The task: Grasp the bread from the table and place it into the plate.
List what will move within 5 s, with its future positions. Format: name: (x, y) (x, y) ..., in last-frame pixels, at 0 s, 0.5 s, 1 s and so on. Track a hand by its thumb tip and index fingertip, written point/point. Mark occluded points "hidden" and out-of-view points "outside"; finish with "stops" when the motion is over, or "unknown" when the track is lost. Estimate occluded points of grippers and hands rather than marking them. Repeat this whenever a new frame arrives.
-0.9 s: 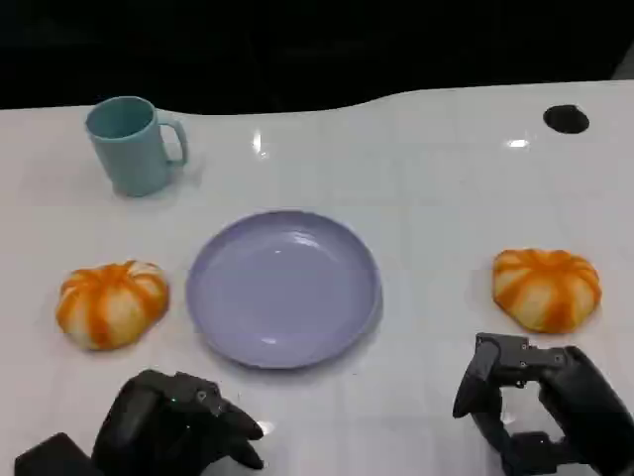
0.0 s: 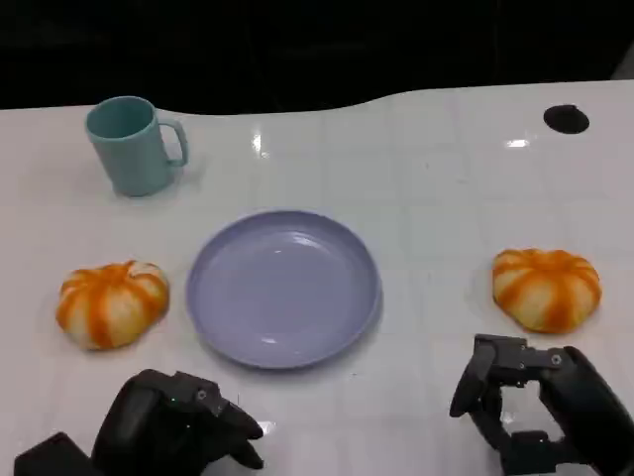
orange striped bread: (546, 290) (546, 290) (546, 290) (546, 290) (546, 290) (542, 291) (522, 284) (462, 279) (394, 274) (332, 273) (303, 292)
right robot hand: (470, 408)/(453, 415) (474, 365)/(446, 334) (509, 350)/(482, 271) (524, 354)/(496, 256) (536, 348)/(506, 254) (533, 338)/(502, 271) (509, 328)/(480, 277) (453, 323)/(424, 277) (390, 319)/(361, 277) (334, 318)/(302, 277) (306, 330)/(264, 271)

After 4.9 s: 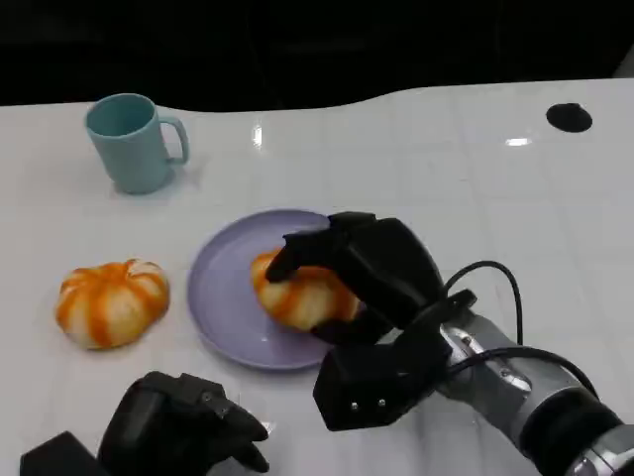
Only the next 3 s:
orange striped bread: (305, 288) (292, 309) (299, 308) stops
right robot hand: (311, 330)/(268, 278) (286, 330)/(246, 242) (314, 337)/(279, 238) (378, 323)/(347, 267) (459, 356)/(428, 361) (472, 385)/(449, 392) (482, 409)/(467, 416)

